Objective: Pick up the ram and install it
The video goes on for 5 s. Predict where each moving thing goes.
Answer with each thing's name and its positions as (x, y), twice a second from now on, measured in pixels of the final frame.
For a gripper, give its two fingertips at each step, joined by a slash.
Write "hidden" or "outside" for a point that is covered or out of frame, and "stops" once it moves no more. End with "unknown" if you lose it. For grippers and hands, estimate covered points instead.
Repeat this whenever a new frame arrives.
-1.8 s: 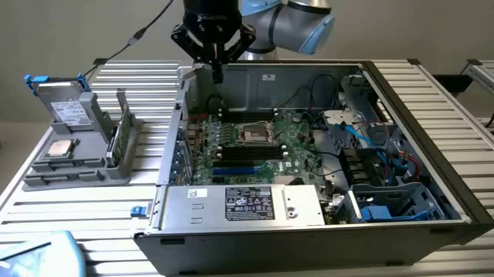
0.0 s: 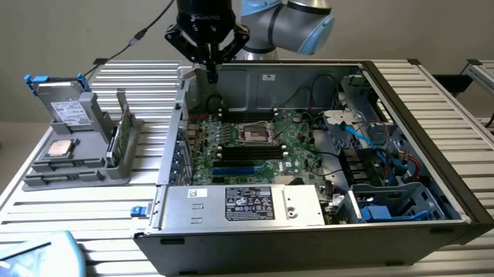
gripper: (214, 80)/(214, 80) (203, 80)/(203, 80) (192, 80)/(192, 80) (179, 80)/(179, 80) (166, 80)/(166, 80) (156, 81)/(156, 81) (150, 83)/(150, 83) (145, 84)/(145, 84) (139, 86)/(139, 86) (133, 87)/(133, 87) (127, 89)/(127, 89)

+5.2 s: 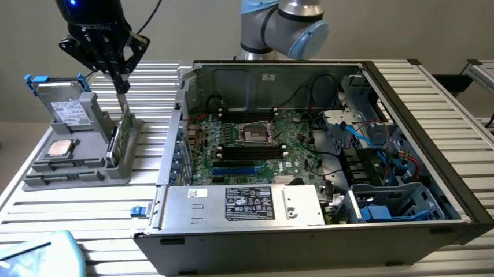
gripper: (125, 89)/(125, 89) (120, 90)/(119, 90) (114, 92)/(114, 92) (109, 93)/(109, 93) (104, 95)/(104, 94) (99, 96)/(99, 96) (93, 98)/(93, 98) (88, 100)/(88, 100) (82, 102)/(82, 101) (77, 104)/(77, 104) (73, 106)/(73, 106)

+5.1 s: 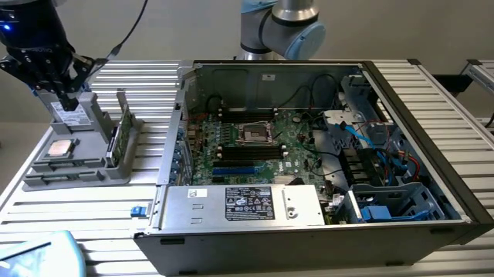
gripper: (72, 106)/(72, 106) (68, 109)/(68, 109) (64, 113)/(64, 113) (60, 115)/(60, 115) (57, 118)/(57, 118) (53, 120)/(53, 120) (49, 122)/(49, 122) (46, 124)/(46, 124) stops

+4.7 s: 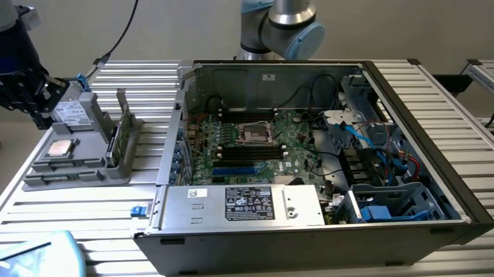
gripper: (46, 124)/(45, 124) (46, 124)/(45, 124) (46, 125)/(46, 125) (47, 126)/(47, 126) (48, 127)/(48, 127) (50, 128)/(50, 128) (51, 128)/(51, 128) (53, 128)/(53, 128) (53, 129)/(53, 129) stops

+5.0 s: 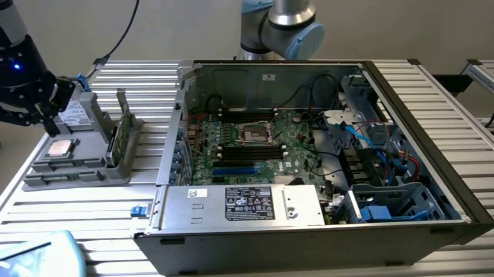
gripper: (53, 132)/(53, 132) (53, 134)/(53, 134) (54, 136)/(54, 136) (55, 138)/(55, 138) (56, 139)/(56, 139) (56, 141)/(56, 141) (57, 142)/(57, 142) (57, 144)/(57, 144) (59, 146)/(58, 146) stops

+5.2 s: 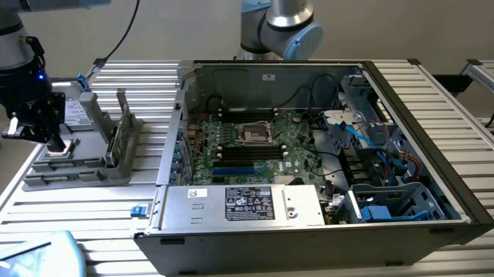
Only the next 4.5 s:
gripper: (57, 149)/(57, 149) (55, 149)/(55, 149) (53, 149)/(53, 149) (53, 149)/(53, 149) (53, 149)/(53, 149) (56, 145)/(50, 153) (57, 145)/(50, 155) (57, 148)/(50, 158) (58, 151)/(51, 161) (60, 154)/(53, 164)

